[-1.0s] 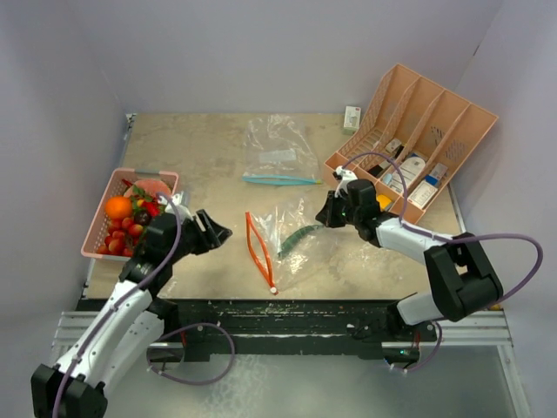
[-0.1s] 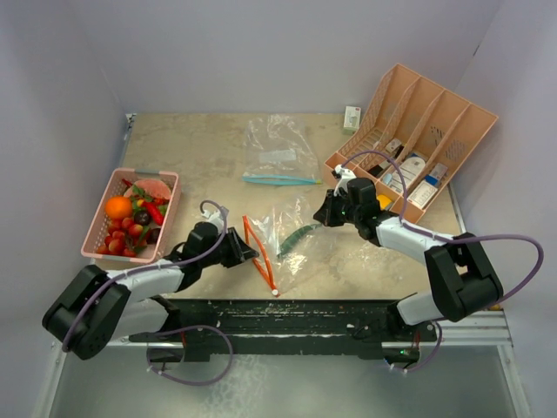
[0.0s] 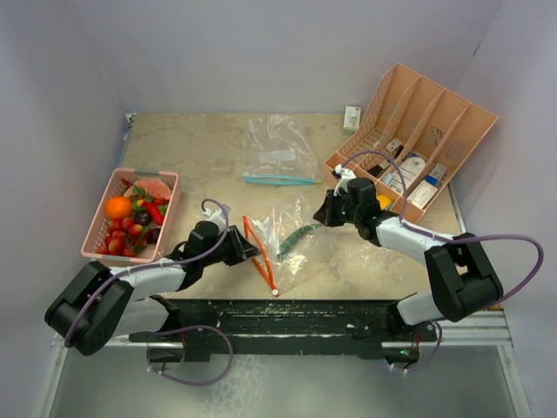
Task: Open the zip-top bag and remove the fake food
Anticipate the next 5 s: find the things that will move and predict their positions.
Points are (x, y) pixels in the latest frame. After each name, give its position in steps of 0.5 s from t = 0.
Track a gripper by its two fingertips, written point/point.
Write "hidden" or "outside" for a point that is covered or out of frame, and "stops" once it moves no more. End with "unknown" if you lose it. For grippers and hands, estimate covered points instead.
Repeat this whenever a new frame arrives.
clear zip-top bag with orange zipper: (290, 243) (299, 243) (306, 244) (307, 245) (297, 233) (293, 231) (292, 228) (292, 229) (291, 231) (285, 195) (280, 165)
green fake cucumber: (297, 238) (299, 236) (299, 236) (300, 236) (285, 240) (258, 249) hidden (136, 202) (138, 207) stops
robot's left gripper: (257, 252)/(260, 251) (276, 249)/(284, 247) (285, 243)/(300, 246) (295, 247)/(300, 249) (280, 253)/(285, 255) (249, 261)/(254, 263) (186, 216)/(193, 214) (126, 203)/(132, 199) (118, 215)/(145, 198) (122, 207)/(148, 191) (126, 205)/(152, 189)
robot's right gripper: (314, 216)/(314, 216) (314, 216)/(314, 216) (315, 216)/(315, 216) (316, 217)/(316, 217) (318, 215)/(318, 215) (321, 209)/(321, 209) (329, 203)/(329, 203) (329, 207)/(329, 207) (325, 208)/(325, 208) (316, 165)/(316, 165) (299, 121)/(322, 121)

